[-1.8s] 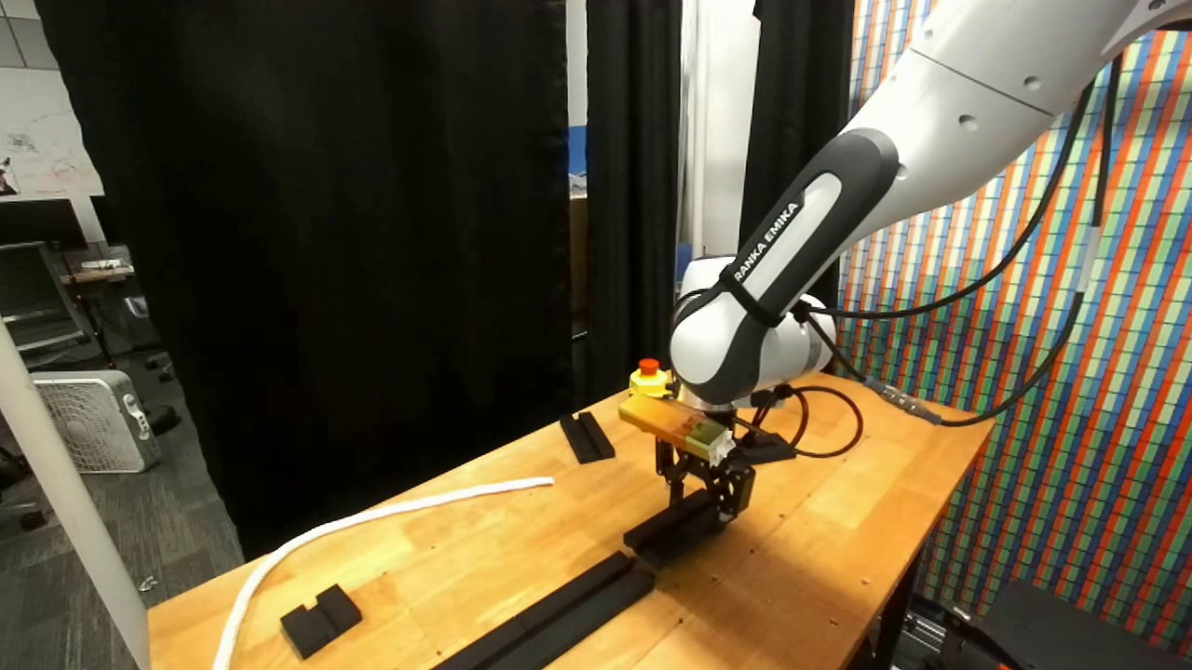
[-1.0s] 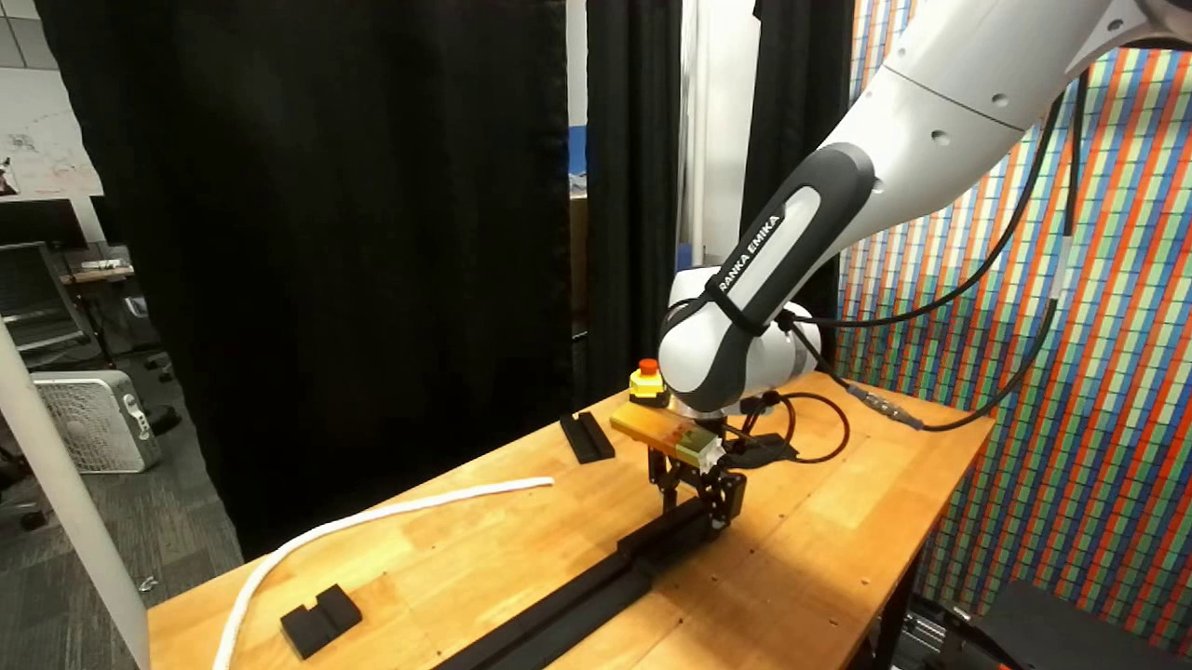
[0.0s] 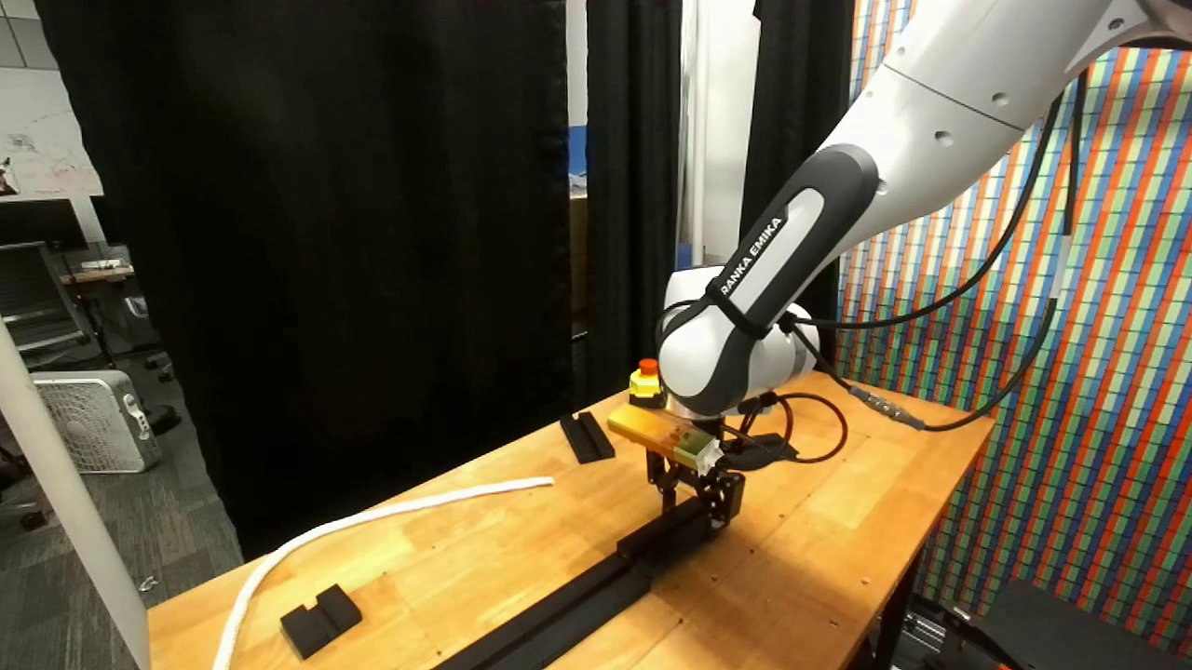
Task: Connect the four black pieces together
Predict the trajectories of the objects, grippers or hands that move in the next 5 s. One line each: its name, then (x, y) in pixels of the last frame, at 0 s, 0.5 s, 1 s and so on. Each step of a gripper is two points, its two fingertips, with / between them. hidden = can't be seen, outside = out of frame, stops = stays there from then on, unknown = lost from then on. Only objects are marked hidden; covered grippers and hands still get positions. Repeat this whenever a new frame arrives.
black grooved track piece: (669, 534) (668, 535) (666, 538) (665, 541) (664, 545) (662, 547) (662, 547) (663, 548) (662, 553) (665, 558) (666, 563)
black grooved track piece: (581, 601) (581, 602) (579, 604) (577, 606) (577, 608) (575, 609) (574, 610) (573, 611) (572, 613) (572, 620) (571, 626)
gripper: (710, 537)/(671, 516) (710, 537)/(671, 516) (709, 539)/(671, 518) (708, 545)/(668, 524) (707, 546)/(669, 524) (703, 549)/(666, 525) (704, 550)/(667, 525) (704, 552)/(667, 528) (703, 557)/(666, 532) (706, 563)/(668, 537) (711, 568)/(673, 542)

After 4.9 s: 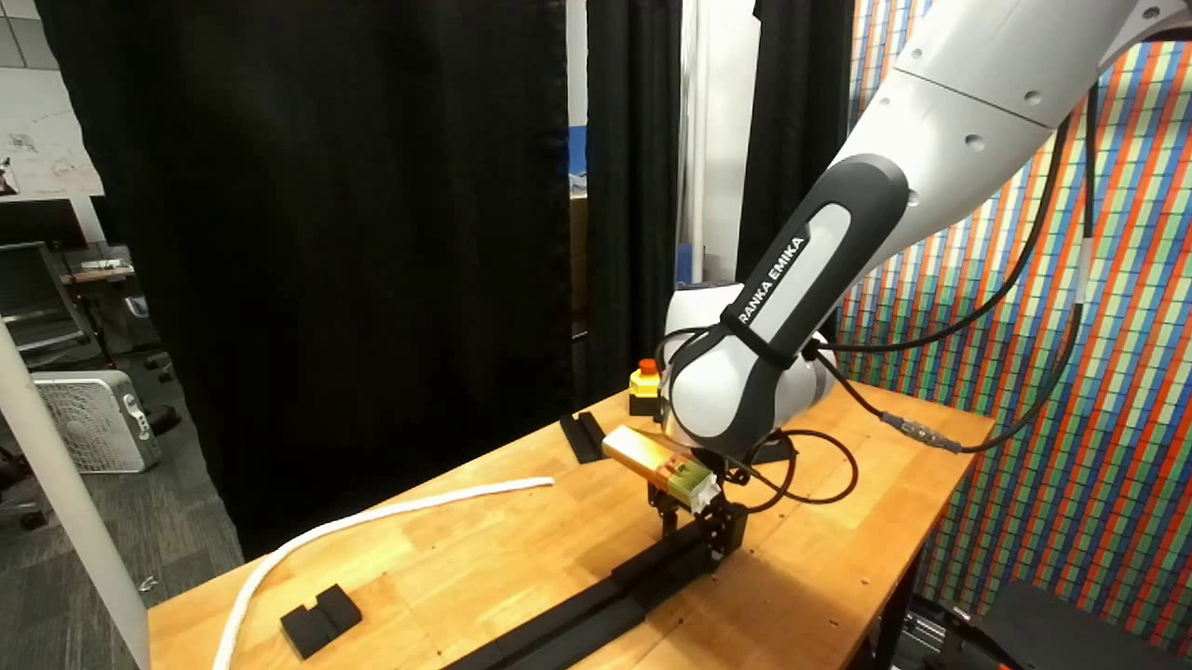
gripper: (710, 567)/(672, 541) (710, 571)/(672, 544) (705, 577)/(669, 548) (705, 584)/(670, 553) (709, 586)/(674, 555) (708, 587)/(673, 556) (705, 592)/(667, 557) (712, 598)/(663, 556) (733, 552)/(676, 519) (759, 466)/(707, 439) (765, 444)/(723, 416)

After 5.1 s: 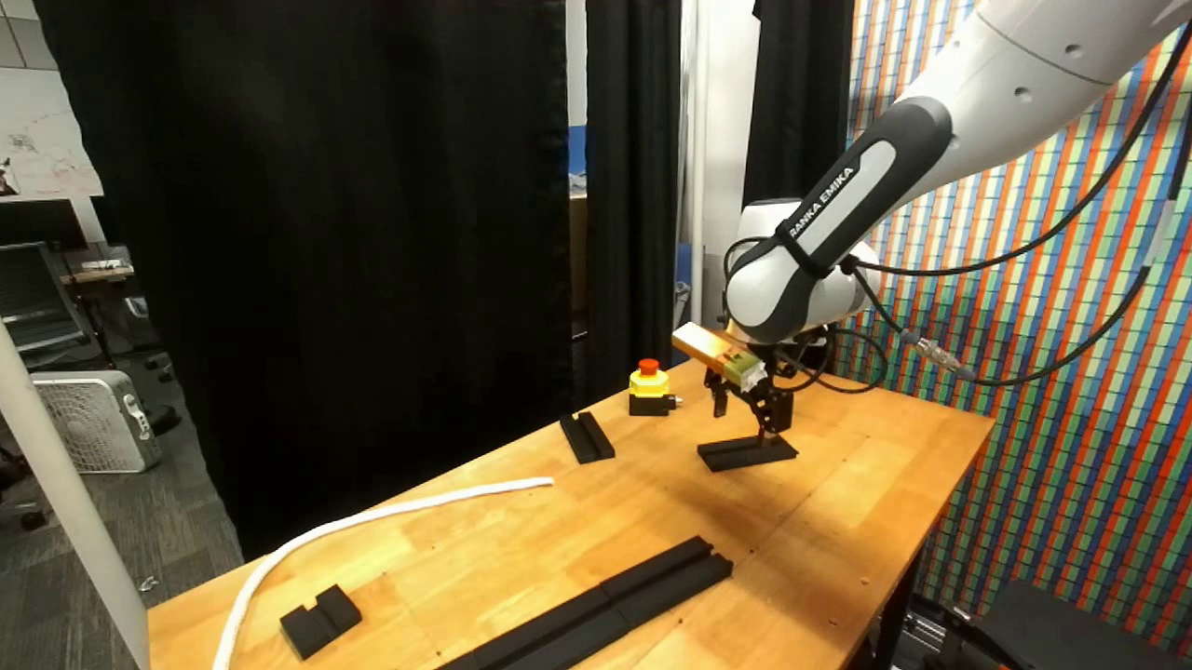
black grooved track piece: (747, 450) (747, 450) (747, 450) (744, 450) (737, 449) (725, 462) (735, 484) (754, 502) (758, 510) (754, 515) (749, 521)
gripper: (762, 446)/(721, 417) (758, 456)/(722, 428) (766, 458)/(731, 432) (763, 464)/(729, 437) (755, 461)/(728, 441) (737, 475)/(709, 453) (754, 500)/(723, 475) (781, 517)/(746, 492) (785, 526)/(748, 501) (783, 529)/(744, 505) (776, 538)/(735, 513)

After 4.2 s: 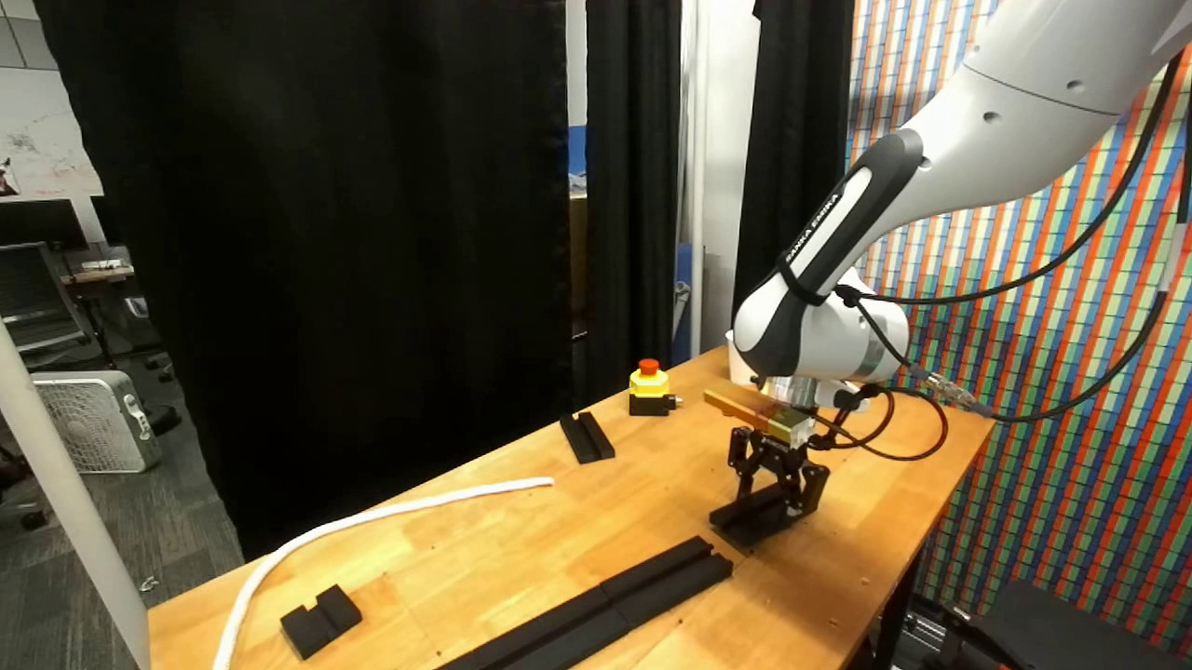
black grooved track piece: (665, 579) (664, 579) (664, 579) (663, 579) (657, 583) (649, 586) (641, 588) (636, 588) (634, 589) stops
black grooved track piece: (756, 512) (752, 518) (747, 523) (743, 529) (742, 534) (738, 537) (732, 538) (724, 539) (718, 536) (711, 533) (708, 532)
black grooved track piece: (557, 633) (556, 633) (556, 634) (554, 635) (546, 640) (538, 644) (529, 646) (525, 646) (522, 647) stops
gripper: (784, 526)/(746, 502) (781, 534)/(741, 509) (774, 539)/(733, 514) (773, 542)/(733, 517) (769, 548)/(730, 522) (765, 556)/(726, 529) (753, 561)/(716, 532) (750, 560)/(714, 531) (745, 555)/(708, 528) (736, 550)/(698, 524) (732, 552)/(696, 525)

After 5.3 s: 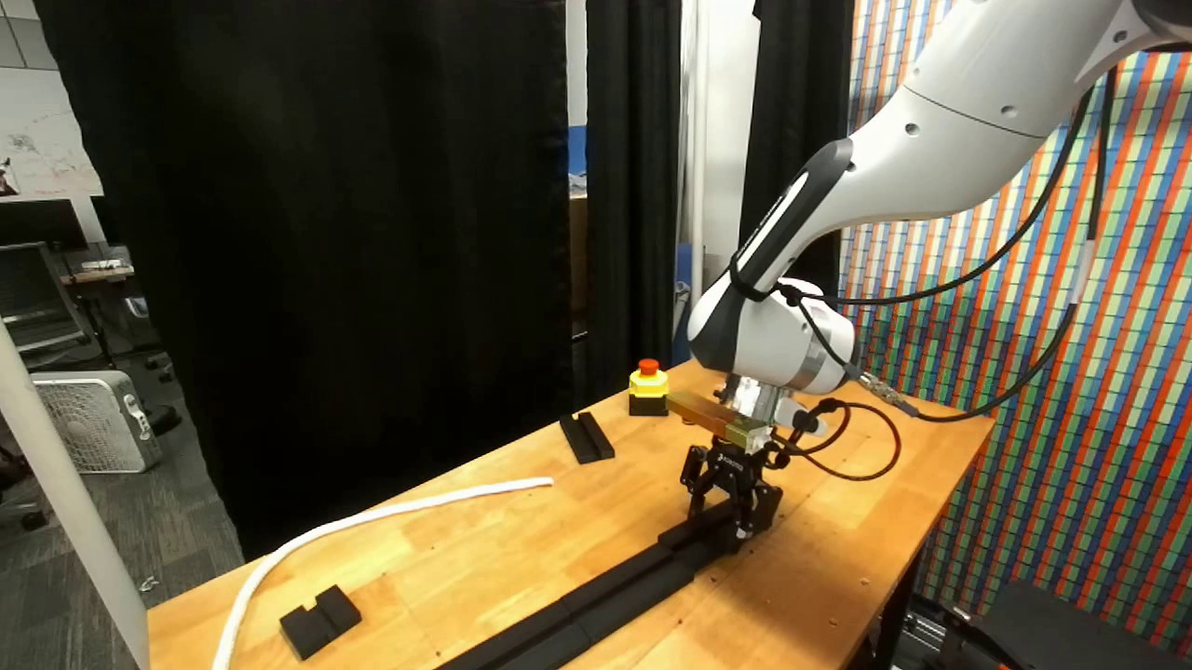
black grooved track piece: (626, 590) (625, 590) (624, 590) (624, 590) (624, 590) (624, 590) (624, 591) (624, 592) (619, 599) (612, 606) (602, 609)
black grooved track piece: (514, 648) (513, 648) (513, 648) (512, 648) (512, 648) (512, 648) (512, 649) (512, 649) (505, 656) (496, 662) (484, 664)
gripper: (732, 551)/(696, 525) (731, 551)/(694, 526) (729, 551)/(692, 525) (726, 542)/(690, 516) (733, 548)/(696, 522) (735, 550)/(699, 524) (735, 550)/(699, 524) (734, 552)/(697, 526) (732, 562)/(695, 535) (725, 571)/(687, 543) (712, 578)/(678, 548)

